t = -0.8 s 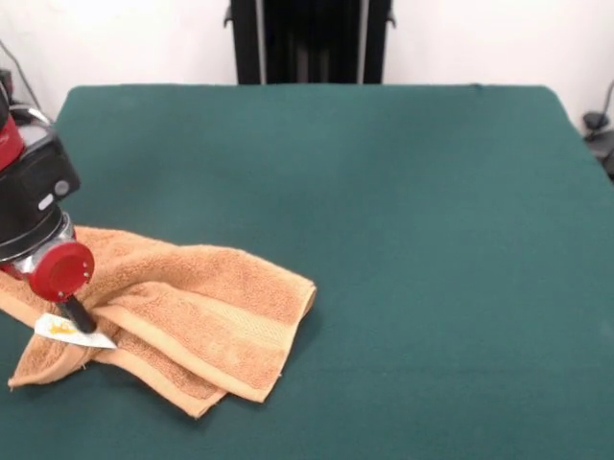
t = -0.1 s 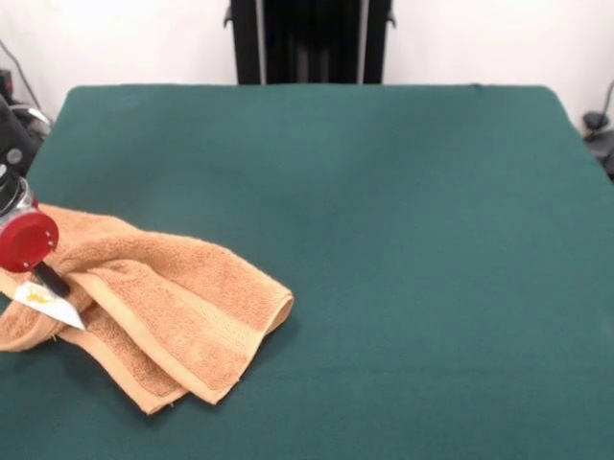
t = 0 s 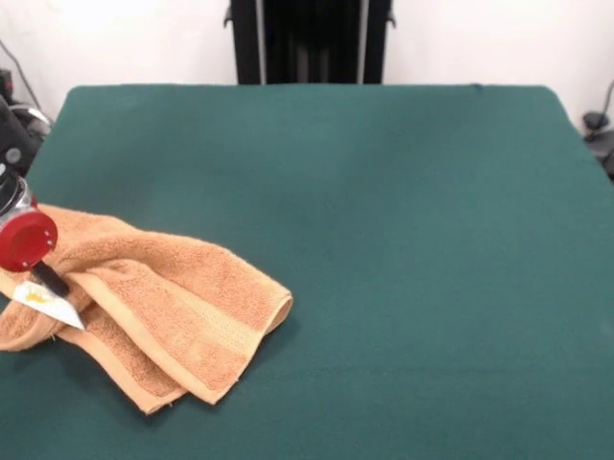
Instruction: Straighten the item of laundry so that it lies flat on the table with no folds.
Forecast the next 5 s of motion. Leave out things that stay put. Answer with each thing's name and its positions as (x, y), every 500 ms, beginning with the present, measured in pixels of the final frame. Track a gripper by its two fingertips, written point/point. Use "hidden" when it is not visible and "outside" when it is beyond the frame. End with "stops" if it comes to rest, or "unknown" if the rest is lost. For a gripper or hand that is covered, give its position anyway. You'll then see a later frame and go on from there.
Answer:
orange towel: (105, 287) (101, 296) (115, 320) (168, 341) (206, 346) (201, 345) (202, 347) (213, 355) (259, 377) (279, 388) (262, 385)
gripper: (60, 293)/(60, 293) (57, 291)/(57, 291) (61, 307)/(61, 307) (150, 345)/(150, 345) (200, 348)/(200, 348) (188, 343)/(188, 343) (187, 349)/(187, 349) (196, 356)/(196, 356) (263, 376)/(263, 376) (276, 385)/(276, 385) (256, 382)/(256, 381)

